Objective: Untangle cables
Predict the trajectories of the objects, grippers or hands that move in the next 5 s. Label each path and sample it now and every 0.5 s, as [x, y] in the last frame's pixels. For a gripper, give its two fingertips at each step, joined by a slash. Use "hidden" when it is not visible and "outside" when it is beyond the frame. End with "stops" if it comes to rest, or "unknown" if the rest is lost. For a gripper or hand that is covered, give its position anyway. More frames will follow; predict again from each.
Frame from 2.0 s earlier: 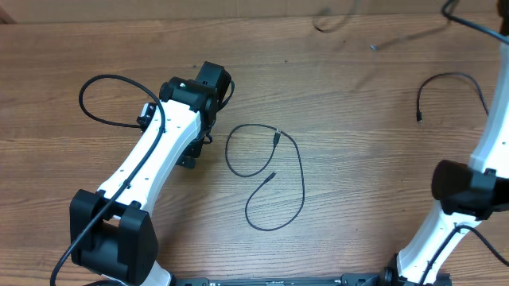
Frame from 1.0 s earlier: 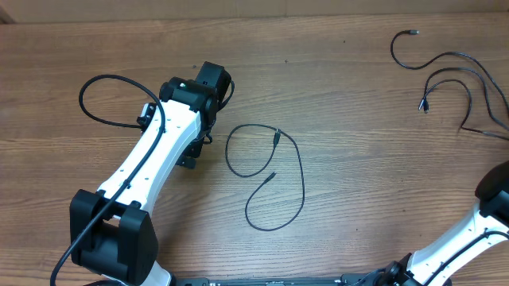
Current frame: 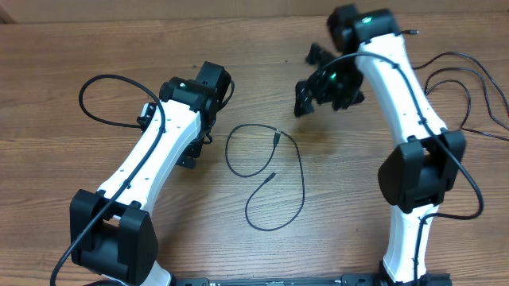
robot's right gripper: [299, 116]/[332, 110] [289, 161]/[317, 153] [287, 161]/[309, 155] [295, 158]/[302, 157] [294, 157]/[294, 157] [300, 148]/[300, 148] [290, 104]/[316, 100] [289, 140]/[317, 137] [278, 185]/[304, 180] [285, 191]/[313, 188] [293, 207]/[319, 206]

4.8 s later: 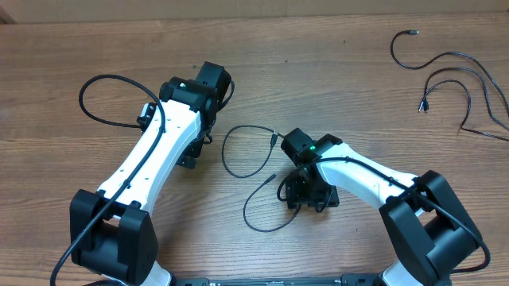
short black USB cable: [266, 173] [266, 173] [266, 174] [268, 169] [280, 138] [309, 111] [329, 113] [332, 122] stops
robot's right gripper: [294, 207]/[320, 205] [291, 207]/[303, 207] [296, 207]/[296, 207] [306, 205]/[306, 205] [316, 129]/[316, 129] [381, 63]/[381, 63] [492, 47]/[492, 47] [404, 54]/[442, 67] [355, 80]/[383, 68] [336, 95]/[355, 81] [333, 102]/[347, 89]

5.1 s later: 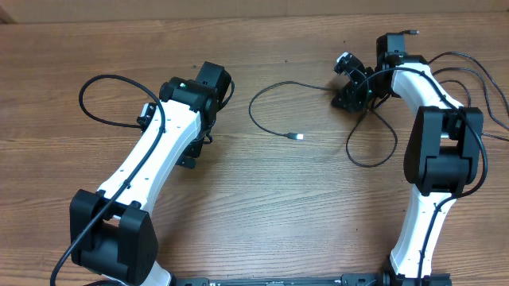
short black USB cable: [332, 122] [330, 122] [340, 115] [387, 92] [424, 74] [422, 75] [422, 76] [422, 76] [431, 79] [455, 87] [468, 100]
robot's right gripper: [335, 102]/[346, 90] [341, 93]/[342, 92] [352, 80]/[352, 80] [439, 7]/[439, 7] outside [458, 46]/[504, 63] [424, 70]/[450, 103] [433, 99]/[448, 134] [428, 119]/[428, 119] [490, 94]/[490, 94] outside

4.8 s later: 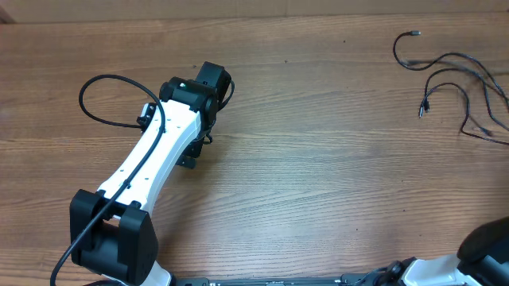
short black USB cable: [469, 91] [465, 112] [461, 133] [460, 141] stops
robot's left gripper: [177, 160]/[188, 122] [177, 160]/[188, 122] [177, 160]/[188, 122] [177, 160]/[188, 122] [177, 160]/[188, 122] [177, 160]/[188, 122] [177, 160]/[188, 123] [172, 170]/[188, 133] [165, 121]/[178, 85] [135, 135]/[164, 120] [137, 170]/[163, 157]
robot's right gripper: outside outside outside [446, 77]/[472, 108] [360, 80]/[392, 99] stops

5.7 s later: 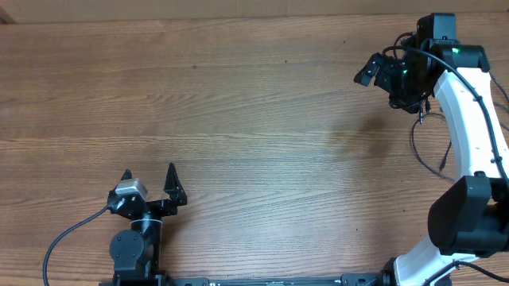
robot's right gripper: [358, 80]/[390, 99] [358, 80]/[390, 99] [358, 80]/[390, 99] [358, 80]/[390, 99] [358, 79]/[391, 98] [386, 51]/[428, 67] [385, 102]/[422, 113] [374, 150]/[406, 157] [371, 159]/[406, 163] [364, 164]/[408, 159] [363, 165]/[407, 158]

